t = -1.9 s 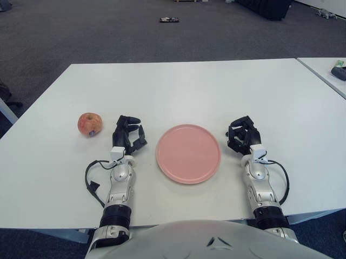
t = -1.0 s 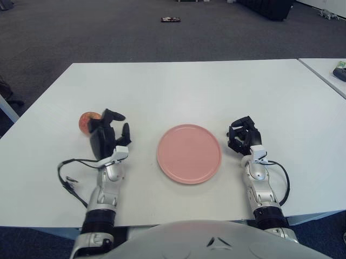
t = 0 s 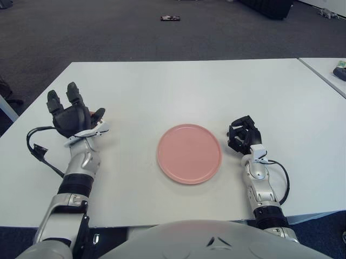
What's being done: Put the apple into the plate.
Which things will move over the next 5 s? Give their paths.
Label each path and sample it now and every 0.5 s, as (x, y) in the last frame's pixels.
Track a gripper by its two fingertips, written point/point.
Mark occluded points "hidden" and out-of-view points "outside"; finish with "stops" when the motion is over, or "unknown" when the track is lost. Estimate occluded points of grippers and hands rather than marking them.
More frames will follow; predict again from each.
red apple: (91, 122) (92, 122) (93, 121) (96, 118) (99, 118) (101, 118) (102, 118) (103, 118) (103, 118) stops
left gripper: (104, 109)/(73, 83) (103, 111)/(74, 83) (104, 111)/(78, 82) (111, 110)/(90, 81) (119, 115)/(102, 86) (121, 120)/(107, 93) (120, 121)/(109, 98) (119, 123)/(112, 103) (118, 124)/(115, 106) (117, 125)/(117, 109) (116, 127)/(120, 112)

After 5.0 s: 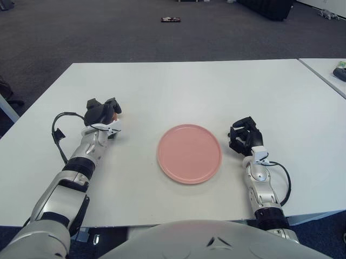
red apple: (105, 117) (105, 117) (111, 117) (128, 117) (146, 122) (153, 127) (152, 131) (153, 130) (156, 125) stops
left gripper: (116, 127)/(120, 112) (116, 126)/(119, 112) (120, 120)/(120, 108) (123, 112)/(128, 104) (126, 106)/(135, 98) (136, 104)/(145, 94) (150, 104)/(160, 93) (156, 109)/(160, 99) (154, 107)/(160, 96) (154, 116)/(167, 96) (154, 125)/(174, 96)

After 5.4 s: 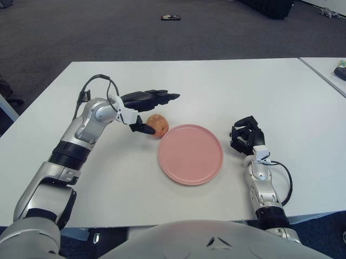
red apple: (157, 126) (154, 129) (155, 127) (154, 124) (154, 122) (155, 120) (157, 118) (156, 117) (155, 116) stops
left gripper: (155, 132)/(179, 96) (149, 144)/(181, 114) (147, 144)/(177, 117) (150, 142)/(177, 113) (153, 138)/(176, 106) (156, 135)/(176, 101) (158, 134)/(176, 107) (155, 131)/(172, 113) (151, 129)/(168, 117) stops

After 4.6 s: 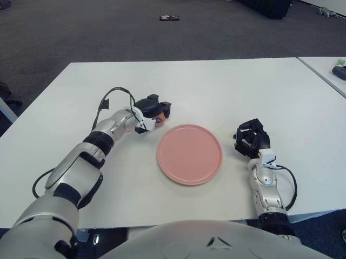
red apple: (154, 115) (153, 115) (152, 114) (151, 102) (157, 102) (171, 115) (183, 138) (186, 141) (190, 144) (191, 146) (192, 146)
left gripper: (151, 128)/(167, 117) (152, 128)/(166, 116) (152, 126)/(164, 111) (153, 114)/(163, 97) (158, 115)/(168, 97) (168, 130)/(184, 113) (177, 152)/(198, 141) (181, 154)/(200, 147) (185, 157)/(202, 153) (188, 159)/(206, 151) (191, 163)/(212, 145)

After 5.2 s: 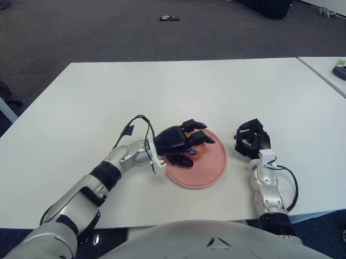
red apple: (192, 146) (192, 145) (192, 145) (193, 145) (193, 146) (194, 147) (198, 151) (198, 150) (198, 150) (197, 150) (192, 149)
left gripper: (192, 164)/(214, 142) (195, 164)/(216, 134) (194, 161)/(212, 122) (187, 139)/(192, 99) (177, 118)/(169, 78) (153, 101)/(137, 74) (140, 101)/(132, 84) (143, 108)/(138, 96) (145, 114)/(144, 107) (147, 119)/(148, 115) (148, 121)/(149, 116)

